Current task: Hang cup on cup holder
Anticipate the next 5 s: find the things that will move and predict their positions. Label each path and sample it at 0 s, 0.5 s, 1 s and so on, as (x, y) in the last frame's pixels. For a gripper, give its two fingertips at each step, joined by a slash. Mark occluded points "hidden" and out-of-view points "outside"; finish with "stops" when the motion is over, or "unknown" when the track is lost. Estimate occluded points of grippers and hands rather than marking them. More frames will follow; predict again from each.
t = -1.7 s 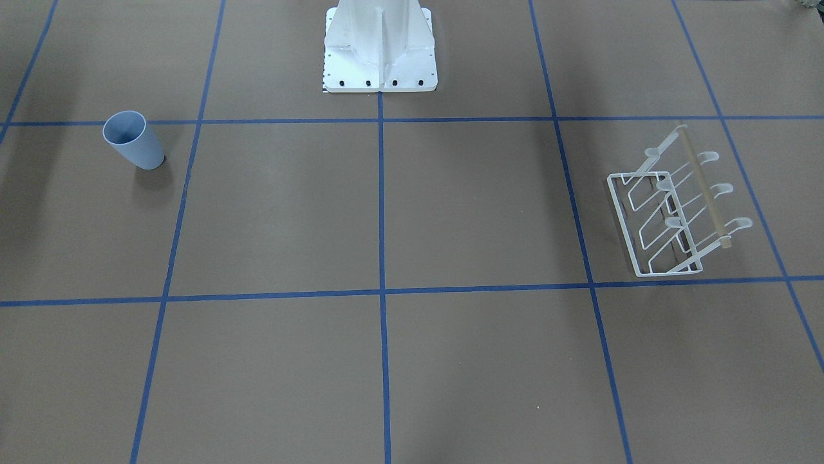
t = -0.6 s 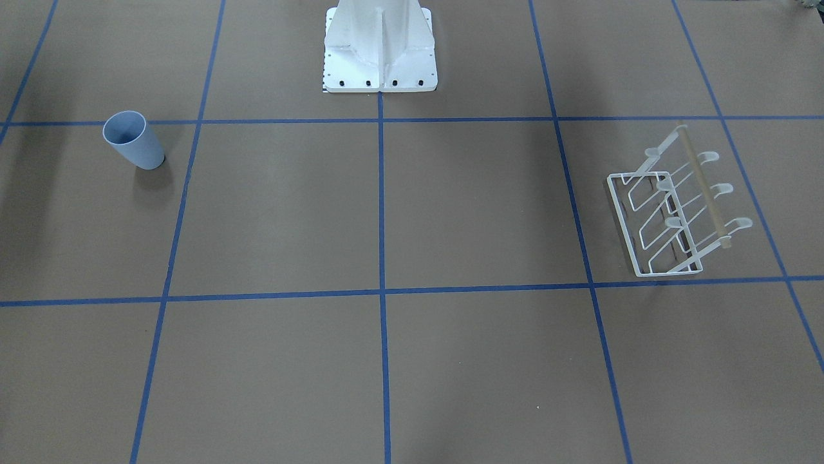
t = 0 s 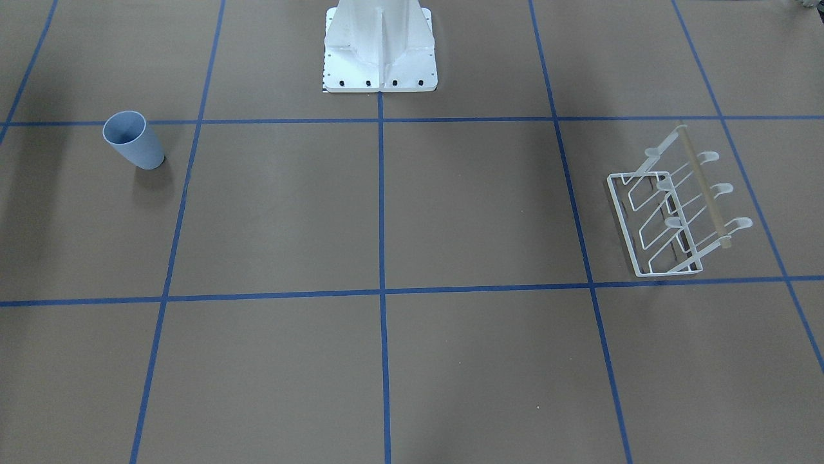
robot's right gripper: outside (0, 166)/outside (83, 142)/(29, 152) (117, 135)/(67, 145) (127, 135)/(83, 145) (126, 132)/(83, 143) (124, 134)/(82, 145) (122, 142)/(84, 152) (118, 146)/(96, 152) (111, 148)/(108, 149) (99, 143)/(97, 143)

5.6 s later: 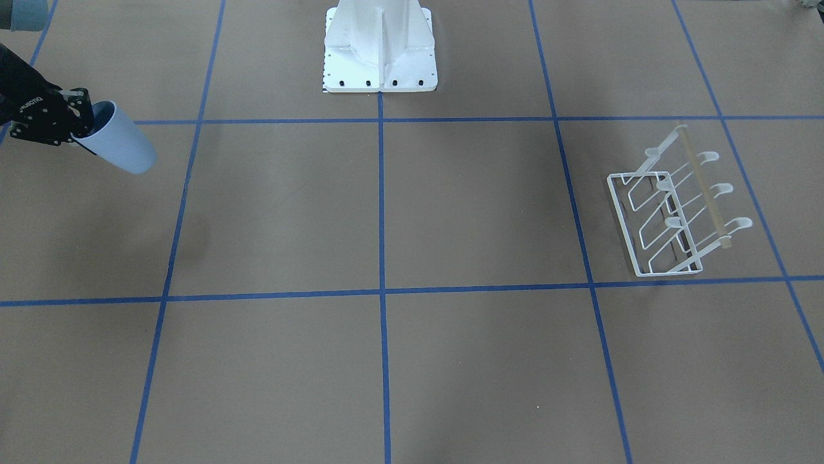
light blue cup: (117, 137) (159, 95) (201, 54) (237, 18) hidden hidden hidden hidden hidden hidden hidden
robot's left gripper: outside outside/(789, 139) (708, 132)/(669, 98) (586, 77)/(556, 36) (508, 22)/outside outside outside outside outside outside outside
robot's right gripper: (100, 149)/(98, 150) (145, 131)/(143, 133) (179, 71)/(178, 74) (245, 31)/(245, 35) outside outside outside outside outside stops

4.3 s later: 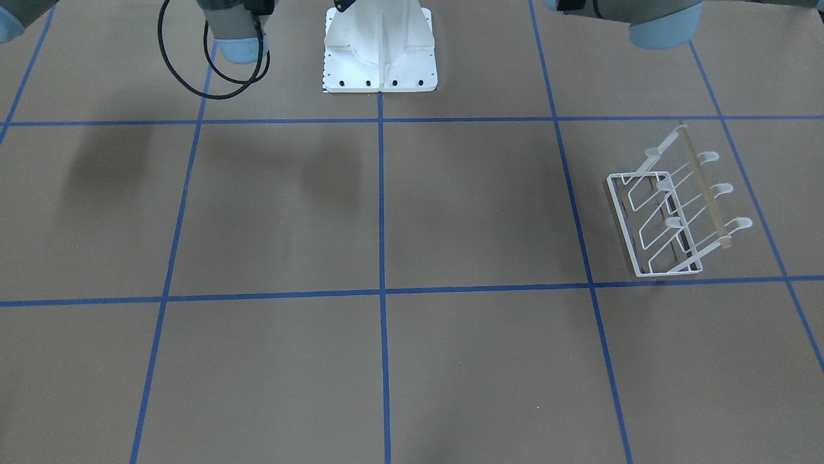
light blue cup: hidden hidden hidden hidden hidden hidden hidden (495, 32) (575, 73) (617, 104) (667, 152)
robot's left gripper: outside outside outside outside outside outside outside (533, 45)/(517, 10) (615, 76)/(592, 44) (659, 104)/(631, 76) (718, 155)/(680, 133)
robot's right gripper: outside outside outside outside outside/(352, 9) outside/(295, 54) (216, 94)/(199, 138) (84, 173)/(53, 194) outside outside outside

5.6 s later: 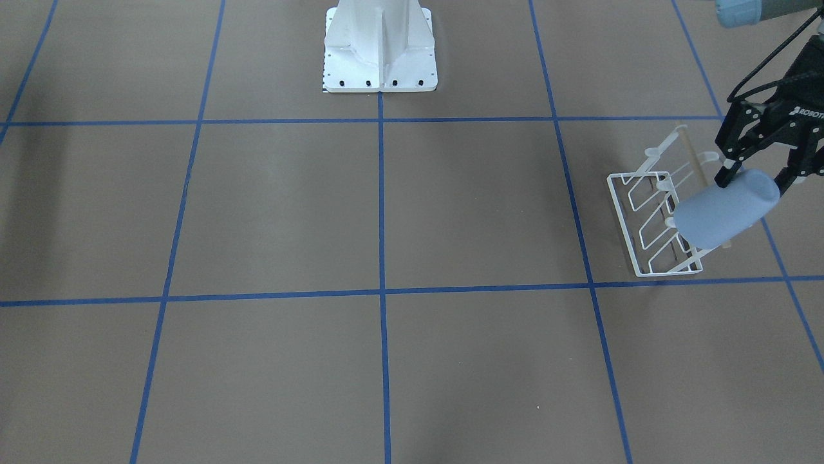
light blue cup: (725, 210) (697, 209) (688, 209) (683, 209) (678, 209) (669, 213) (665, 217) (659, 228) stops
robot's left gripper: (766, 196)/(720, 185) (734, 198)/(691, 190) (726, 198)/(684, 190) (726, 200)/(684, 193) (713, 198)/(673, 192) (703, 200)/(664, 194) (702, 201)/(659, 193) (708, 201)/(654, 191) (739, 211)/(682, 201) outside/(789, 191) outside

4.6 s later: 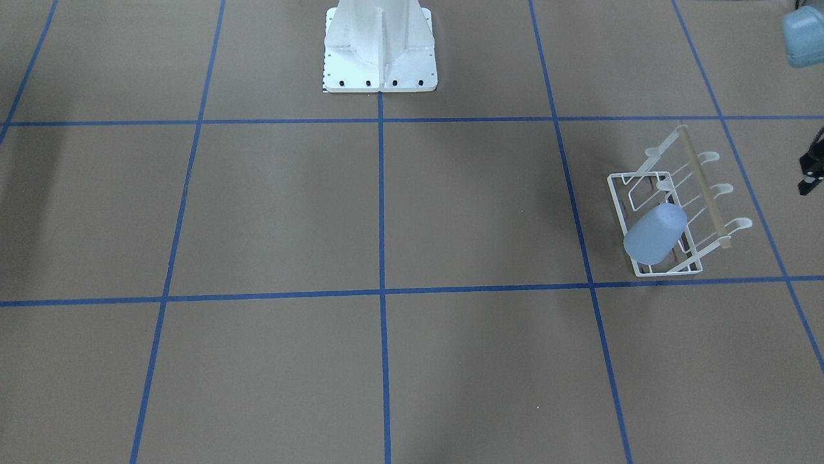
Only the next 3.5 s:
robot's left gripper: outside/(805, 190) outside outside outside stops

